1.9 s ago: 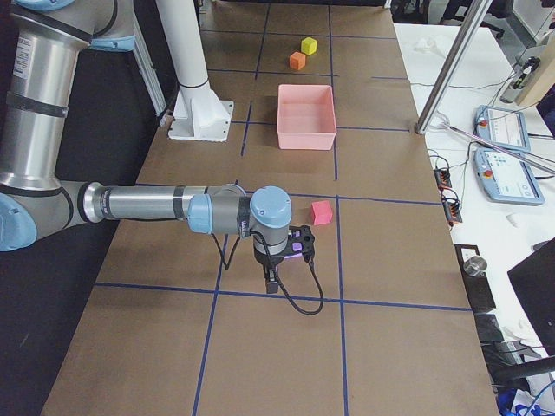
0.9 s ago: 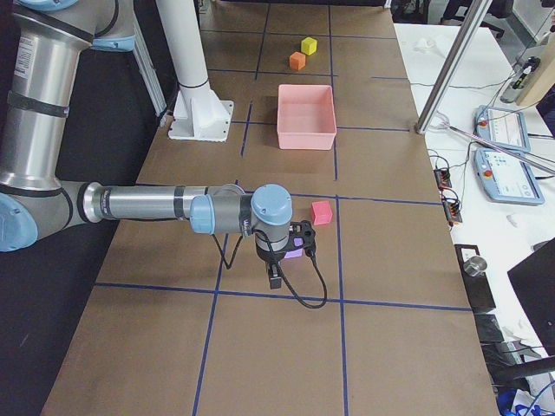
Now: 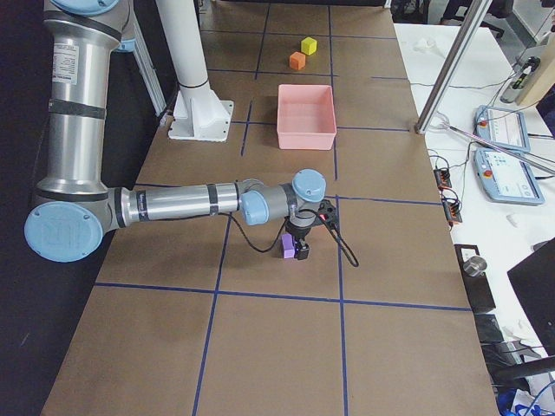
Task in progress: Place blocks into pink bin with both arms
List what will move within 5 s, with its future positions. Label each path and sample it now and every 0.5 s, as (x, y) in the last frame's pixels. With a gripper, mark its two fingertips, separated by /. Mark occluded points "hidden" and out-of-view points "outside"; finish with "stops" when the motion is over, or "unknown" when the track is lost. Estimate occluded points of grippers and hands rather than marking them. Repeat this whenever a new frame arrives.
purple block: (292, 246) (292, 246) (292, 246) (292, 245) (292, 220) (293, 178) (295, 145) (298, 117) (299, 119) stops
robot's left gripper: outside outside outside outside outside outside (304, 2)/(302, 6) (310, 21)/(304, 26) (312, 38)/(303, 44) (304, 50)/(296, 58) (300, 55)/(292, 63)
robot's right gripper: (288, 231)/(296, 255) (291, 227)/(297, 251) (289, 229)/(295, 251) (290, 234)/(295, 254) (293, 223)/(298, 237) (293, 168)/(295, 183) (295, 120)/(294, 133) (300, 111)/(298, 123) (300, 106)/(298, 122) stops

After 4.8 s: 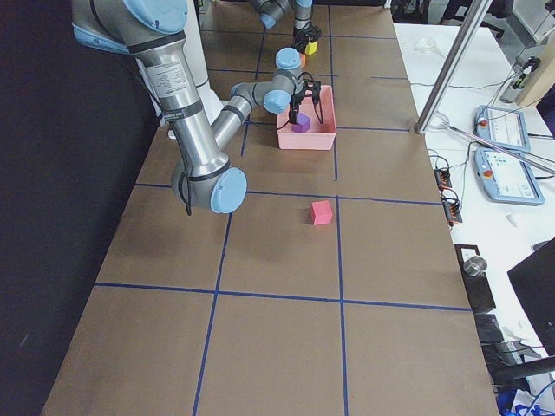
red block: (321, 212) (321, 212) (321, 212) (321, 212) (321, 212) (321, 212) (321, 212) (321, 212) (321, 208) (320, 171) (319, 135)
orange block: (297, 61) (297, 61) (300, 61) (304, 63) (303, 71) (298, 84) (293, 98) (290, 105) stops
robot's left gripper: (301, 54)/(293, 62) (299, 57)/(291, 65) (299, 60)/(294, 65) (304, 61)/(302, 65) (303, 71)/(303, 75) (296, 86)/(296, 91) (296, 84)/(296, 92) (296, 81)/(296, 89) (303, 65)/(303, 70) (313, 44)/(312, 49) (316, 32)/(312, 40)
robot's right gripper: (299, 105)/(296, 123) (306, 113)/(302, 131) (311, 144)/(310, 164) (320, 173)/(322, 192) (324, 188)/(332, 206) (323, 193)/(334, 211) (320, 197)/(330, 214) (317, 202)/(327, 220) (320, 205)/(326, 218) (323, 183)/(327, 196) (318, 125)/(319, 139)

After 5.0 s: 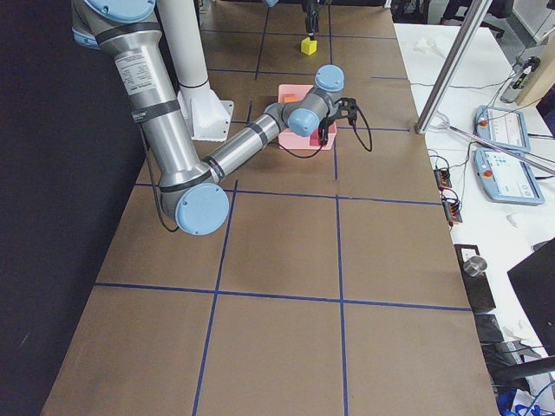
red block: (319, 136) (305, 121) (295, 113) (295, 124) (295, 132) (295, 132) (295, 132) (295, 132) (295, 132) hidden hidden
yellow block: (309, 46) (309, 46) (309, 46) (309, 46) (309, 46) (309, 46) (309, 46) (312, 48) (316, 50) (315, 63) (312, 80)
robot's left gripper: (316, 32)/(312, 40) (316, 34)/(310, 42) (317, 34)/(311, 40) (314, 31)/(308, 37) (314, 35)/(305, 42) (313, 37)/(305, 45) (310, 42)/(301, 49) (309, 47)/(302, 52) (316, 52)/(312, 55) (312, 66)/(310, 68) (307, 84)/(305, 88)
robot's right gripper: (320, 127)/(320, 141) (300, 104)/(298, 117) (293, 108)/(292, 120) (294, 102)/(292, 121) (296, 97)/(294, 116) (301, 102)/(298, 123) (305, 112)/(302, 134) (307, 114)/(304, 136) (306, 125)/(304, 147) (302, 140)/(300, 162) (298, 153)/(297, 176)

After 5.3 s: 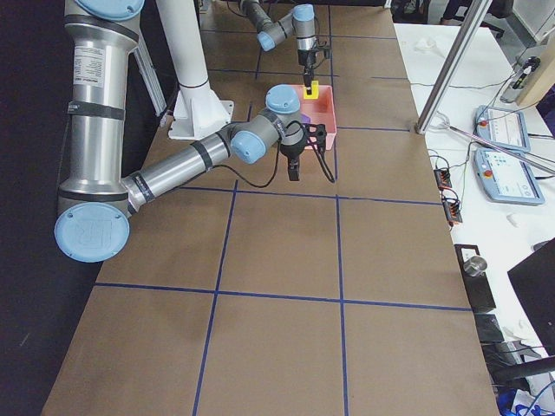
yellow block: (310, 90) (315, 96) (317, 101) (318, 106) stops
robot's left gripper: (311, 92)/(309, 96) (315, 91)/(313, 97) (314, 81)/(310, 88) (312, 45)/(307, 51) (308, 13)/(300, 20) outside outside outside stops
robot's right gripper: (297, 157)/(296, 179) (297, 160)/(297, 182) (299, 164)/(298, 186) (298, 180)/(298, 203) (292, 218)/(296, 244) (273, 237)/(277, 265) (267, 240)/(272, 269) (266, 241)/(271, 270) (267, 243)/(272, 271) stops

